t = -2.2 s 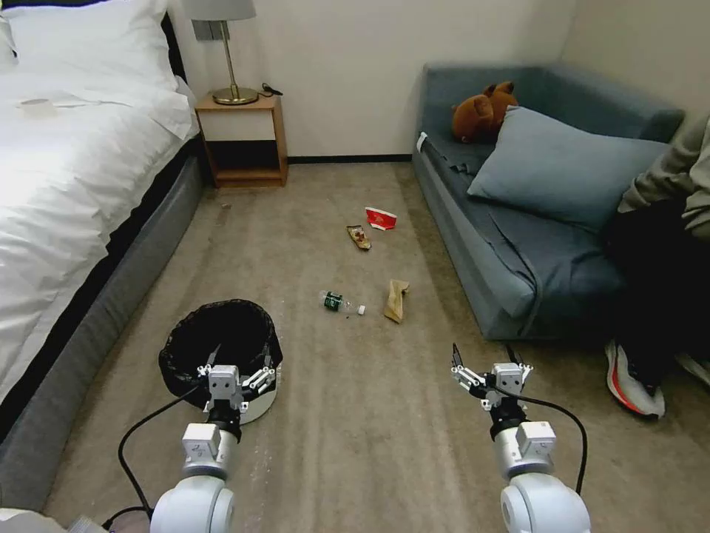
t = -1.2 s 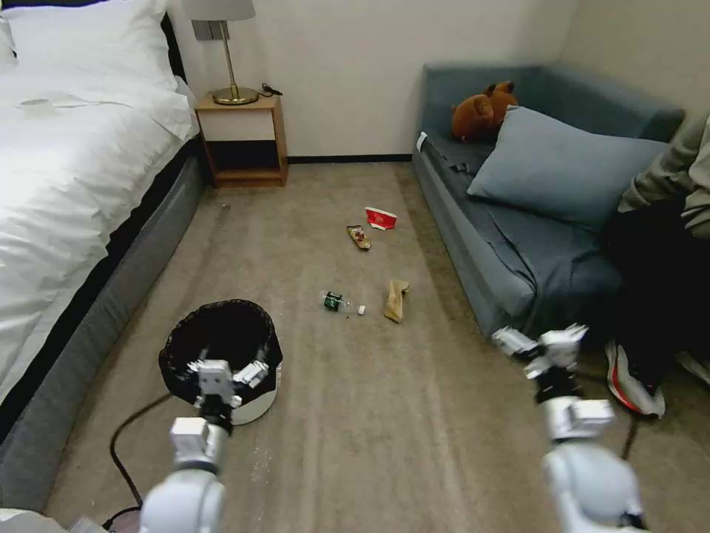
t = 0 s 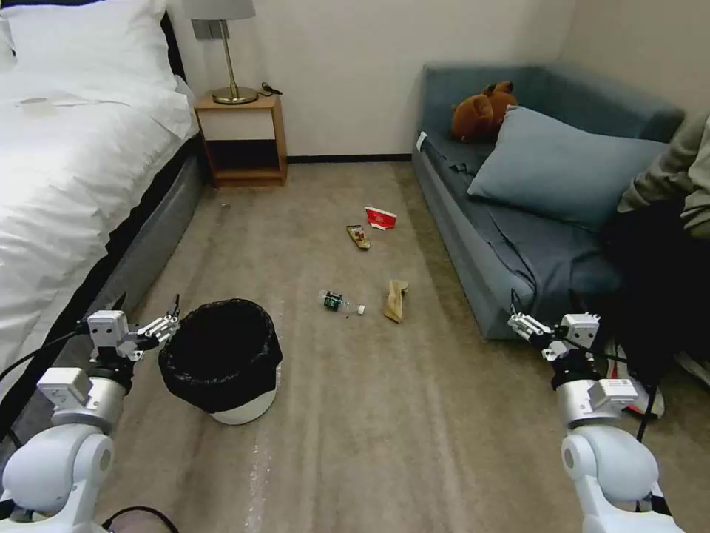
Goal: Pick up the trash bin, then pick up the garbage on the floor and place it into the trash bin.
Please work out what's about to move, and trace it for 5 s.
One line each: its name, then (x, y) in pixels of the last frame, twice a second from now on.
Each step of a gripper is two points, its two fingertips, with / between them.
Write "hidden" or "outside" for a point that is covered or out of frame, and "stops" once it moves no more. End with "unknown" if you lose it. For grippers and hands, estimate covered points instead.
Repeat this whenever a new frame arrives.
robot's left gripper: (168, 319)/(221, 321) (125, 302)/(180, 302) (115, 314)/(170, 309) (97, 366)/(148, 345) (103, 401)/(151, 375) (93, 379)/(143, 355) (122, 380)/(164, 355) (147, 366)/(180, 341) (153, 369)/(183, 347) (176, 363)/(189, 355) (171, 375)/(173, 374)
robot's right gripper: (643, 261)/(572, 261) (563, 296)/(508, 296) (545, 314)/(492, 316) (545, 324)/(492, 325) (542, 332)/(489, 335) (537, 331)/(484, 334) (527, 335)/(475, 340) (508, 340)/(459, 348) (506, 344)/(456, 353) (506, 345)/(456, 355) (493, 342)/(445, 354)

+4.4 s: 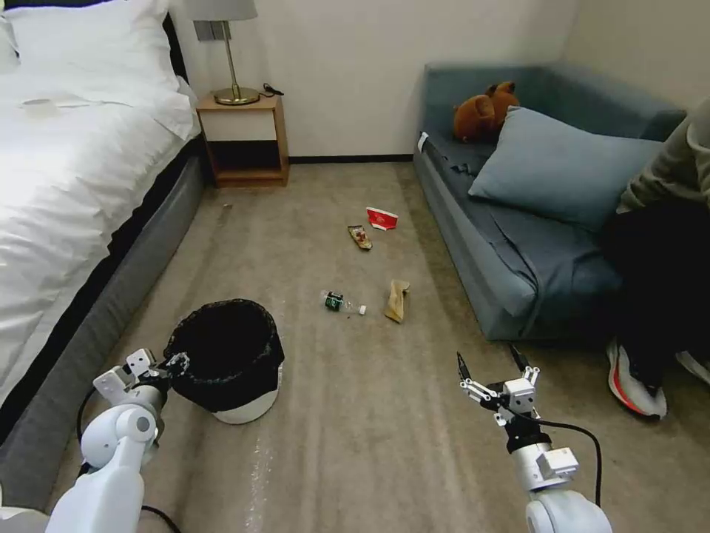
trash bin with black liner: (223, 361) (217, 358) (210, 355) (208, 350) (213, 346) (209, 348) stops
brown paper bag: (396, 301) (396, 301) (396, 301) (396, 301) (396, 301) (396, 301) (397, 305) (398, 315) (400, 325) (402, 341) (404, 360)
clear plastic bottle with green label: (341, 303) (341, 303) (341, 303) (341, 303) (341, 303) (341, 303) (340, 307) (340, 317) (340, 327) (339, 343) (338, 363)
robot's left gripper: (173, 364)/(189, 354) (174, 371)/(175, 371) (156, 368)/(158, 367) (157, 344)/(159, 343) (160, 348)/(162, 347) (150, 349)/(152, 349) stops
robot's right gripper: (509, 346)/(458, 356) (491, 343)/(443, 357) (509, 332)/(457, 335) (542, 315)/(483, 320) (524, 325)/(469, 328) (507, 327)/(453, 335) (505, 324)/(453, 331) (506, 327)/(454, 333) stops

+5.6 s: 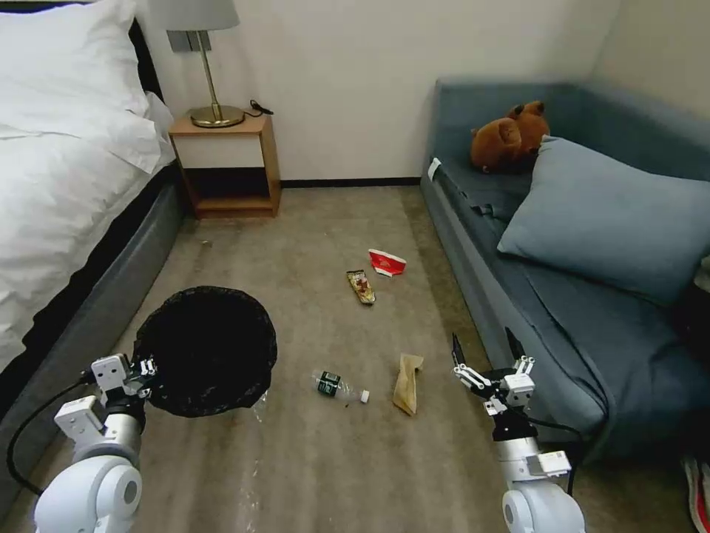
brown paper bag: (407, 384) (409, 402) (413, 421) stops
clear plastic bottle with green label: (337, 388) (337, 405) (337, 424) stops
robot's left gripper: (147, 350)/(149, 349) (145, 351)/(147, 351) (144, 354)/(146, 354) (145, 357)/(147, 356) (153, 343)/(155, 342) (145, 347)/(147, 346) (149, 357)/(151, 357) (148, 360)/(150, 360) (156, 360)/(158, 360) stops
robot's right gripper: (506, 331)/(455, 337) (505, 332)/(454, 338) (511, 328)/(459, 333) (518, 309)/(462, 313) (522, 251)/(456, 262) (465, 248)/(410, 252) (430, 312)/(389, 314) (428, 360)/(391, 365) (433, 385)/(397, 391) (431, 406)/(396, 413) (425, 415)/(403, 419)

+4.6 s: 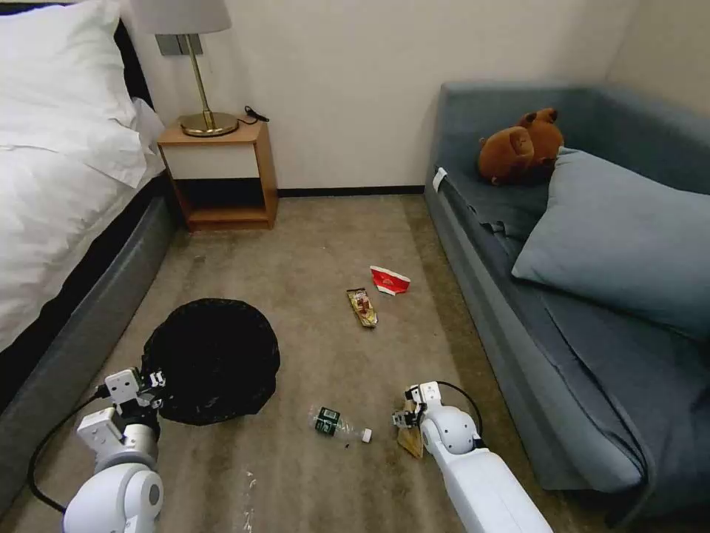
trash bin with black liner: (211, 361) (212, 360) (212, 362) (214, 362) (225, 365) (231, 364) stops
brown paper bag: (413, 421) (415, 428) (418, 424) (415, 411) (361, 338) (261, 305) (230, 314) (208, 324) (217, 341) (225, 357) (232, 373)
robot's left gripper: (154, 363)/(156, 363) (155, 363)/(157, 362) (156, 365)/(158, 364) (157, 366)/(159, 365) (170, 369)/(172, 368) (176, 368)/(178, 367) stops
robot's right gripper: (433, 409)/(398, 415) (423, 415)/(405, 418) (415, 413)/(414, 413) (412, 402)/(412, 402) (359, 333)/(359, 333) (261, 298)/(261, 299) (214, 306)/(214, 306) (205, 316)/(204, 316) (230, 323)/(206, 339) (248, 321)/(202, 349) (263, 324)/(220, 350)

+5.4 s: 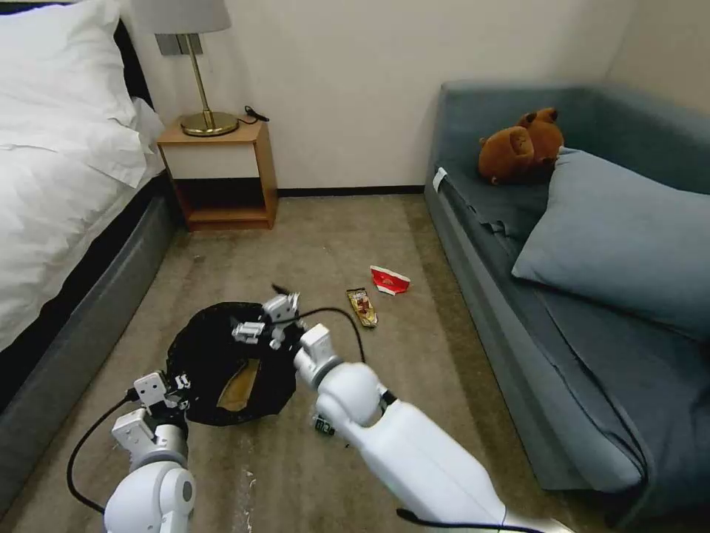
clear plastic bottle with green label: (337, 424) (337, 424) (337, 424) (337, 424) (338, 423) (338, 422) (339, 419) (339, 419) (338, 422) (338, 418) (336, 388)
robot's left gripper: (177, 368)/(179, 367) (170, 369)/(172, 368) (166, 368)/(167, 367) (164, 366)/(166, 365) (167, 370)/(168, 369) stops
robot's right gripper: (273, 285)/(230, 310) (332, 284)/(295, 306) (349, 327)/(318, 351) (353, 364)/(329, 394) (344, 398)/(326, 434) (347, 394)/(332, 429) (348, 406)/(333, 441) (346, 407)/(333, 437) (344, 422)/(339, 434) (341, 425)/(338, 433) (343, 389)/(338, 397)

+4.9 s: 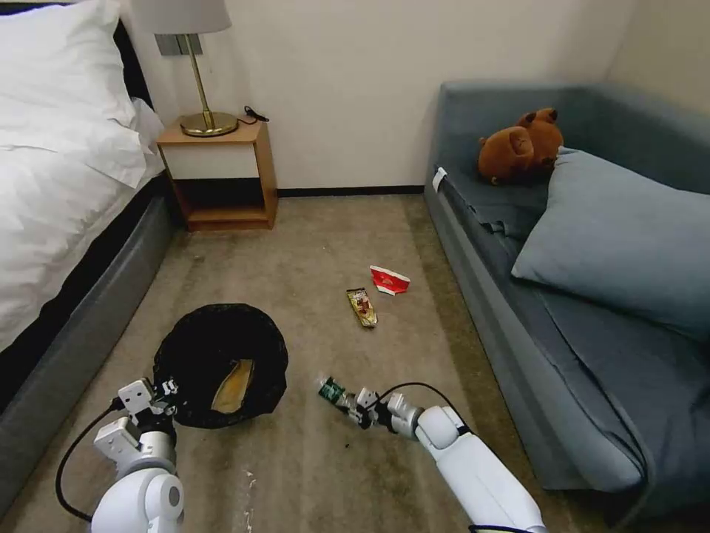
trash bin with black liner: (221, 365) (228, 368) (235, 371) (240, 374) (243, 371) (242, 371) (242, 369) (236, 364) (224, 363) stops
brown paper bag: (233, 386) (239, 389) (245, 392) (250, 395) (253, 392) (251, 392) (252, 390) (247, 384) (237, 384) stops
clear plastic bottle with green label: (341, 396) (316, 355) (292, 314) (247, 314) (229, 334) (229, 353) (234, 375) (236, 382) (229, 383) stops
robot's left gripper: (166, 373)/(168, 372) (174, 376)/(175, 375) (177, 379)/(179, 378) (188, 380)/(189, 380) (190, 377)/(191, 376) (189, 378)/(190, 377) (188, 374)/(190, 374) (180, 369)/(182, 368) (170, 366)/(171, 366) stops
robot's right gripper: (342, 397)/(338, 404) (345, 341)/(337, 346) (321, 296)/(311, 300) (248, 326)/(238, 333) (232, 338)/(222, 346) (243, 343)/(214, 369) (260, 331)/(219, 363) (339, 291)/(295, 307) (435, 317)/(390, 319) (443, 331)/(398, 334) (433, 334)/(390, 341)

